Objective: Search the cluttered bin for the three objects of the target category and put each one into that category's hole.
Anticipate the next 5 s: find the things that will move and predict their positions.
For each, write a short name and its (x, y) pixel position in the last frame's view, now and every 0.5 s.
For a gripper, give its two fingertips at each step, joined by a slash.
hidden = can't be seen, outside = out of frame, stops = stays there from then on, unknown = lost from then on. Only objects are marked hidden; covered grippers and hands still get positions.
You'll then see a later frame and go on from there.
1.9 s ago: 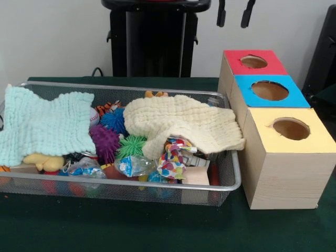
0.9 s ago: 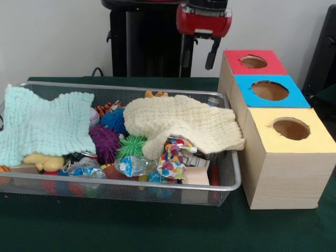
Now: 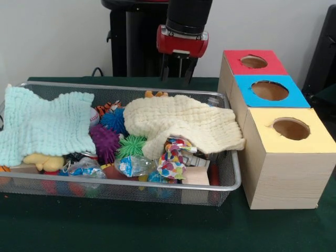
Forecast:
gripper: (185, 82)/(167, 81) (171, 92)/(154, 90) (164, 107)/(147, 105) (160, 113)/(143, 111) (158, 112)/(141, 110) (167, 110)/(150, 109) (175, 104)/(158, 103) (175, 101)/(159, 99) (172, 103)/(157, 101) (170, 105)/(155, 102) (157, 103)/(157, 103)

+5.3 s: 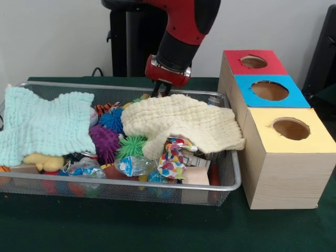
brown plush monkey: (153, 103) (154, 95) (157, 83) (166, 72) (189, 61) (217, 50) (244, 35) (254, 29) (248, 30) (246, 33) (246, 34)
gripper: (156, 103)/(155, 103) (159, 94)/(158, 94) (161, 84)/(160, 84) (168, 70)/(168, 70) (191, 61)/(190, 61) (223, 49)/(222, 49) (249, 33)/(248, 33) (261, 26)/(260, 26) (254, 28)/(253, 28) (250, 33)/(250, 32) (251, 34)/(250, 34)

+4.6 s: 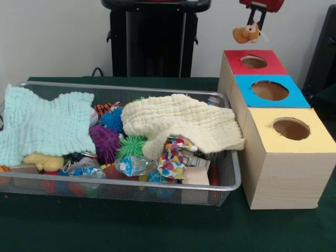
brown plush monkey: (246, 34) (246, 35) (248, 39) (250, 42) (253, 43) (255, 44) (256, 45) (255, 45) (255, 45) (252, 43) (249, 42)
gripper: (251, 33)/(250, 33) (251, 34)/(250, 34) (252, 39)/(251, 39) (254, 42)/(254, 42) (258, 43)/(257, 42) (259, 44)/(259, 44) (260, 46)/(259, 46) (259, 46)/(259, 46) (259, 47)/(259, 46) (257, 43)/(256, 43) (253, 42)/(253, 42)

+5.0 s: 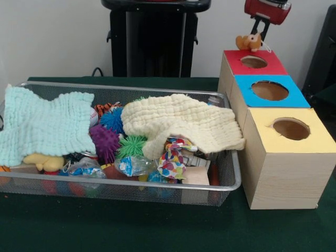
brown plush monkey: (249, 42) (249, 43) (260, 43) (268, 47) (268, 50) (266, 53) (264, 57) (262, 60) (259, 59) (254, 57) (254, 58)
gripper: (253, 42)/(253, 42) (254, 42)/(254, 42) (266, 43)/(265, 43) (276, 46)/(276, 46) (273, 48)/(273, 48) (269, 52)/(269, 52) (271, 57)/(270, 57) (267, 59)/(266, 59) (264, 58)/(264, 58) (264, 61)/(248, 55) (263, 61)/(247, 55)

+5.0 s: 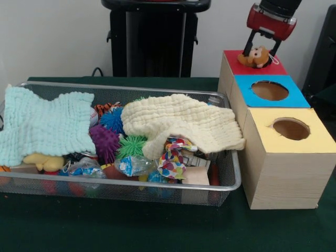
gripper: (263, 61)/(247, 55) (275, 54)/(258, 50) (284, 45)/(266, 42) (262, 40)/(262, 40) (255, 41)/(255, 41) (256, 46)/(256, 46) (254, 54)/(254, 54) (247, 71)/(247, 71) (244, 81)/(244, 81) (257, 50)/(257, 50) (258, 40)/(258, 40)

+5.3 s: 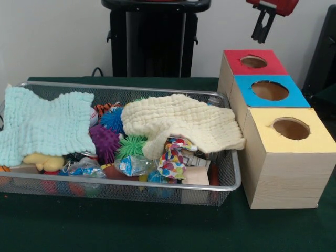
gripper: (256, 38)/(256, 38) (247, 41)/(247, 41) (213, 48)/(213, 48) (188, 65)/(188, 65) (166, 86)/(166, 86) (146, 95)/(146, 95) (136, 105)/(136, 105) (133, 102)/(133, 102) (139, 95)/(139, 95) (147, 95)/(130, 90) (147, 94)/(130, 89)

